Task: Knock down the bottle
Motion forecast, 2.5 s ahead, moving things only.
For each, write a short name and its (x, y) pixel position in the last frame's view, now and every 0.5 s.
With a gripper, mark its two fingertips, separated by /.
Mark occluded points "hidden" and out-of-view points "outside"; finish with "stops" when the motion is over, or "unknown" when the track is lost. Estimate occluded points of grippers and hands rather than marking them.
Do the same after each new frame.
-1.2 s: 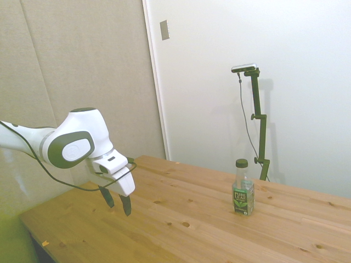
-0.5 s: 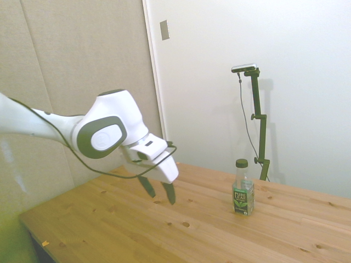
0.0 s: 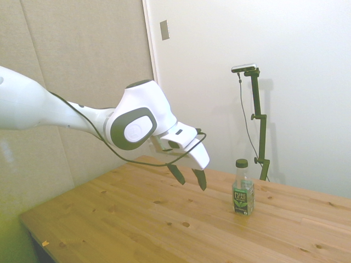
clear tea bottle with green label: (243, 191) (243, 191) (243, 191) (243, 190) (246, 187) (249, 183)
gripper: (208, 187)/(189, 181) (243, 179)/(224, 175) (249, 174)/(239, 172) (243, 168)/(243, 168) (244, 162)/(244, 162) (254, 163)/(254, 163)

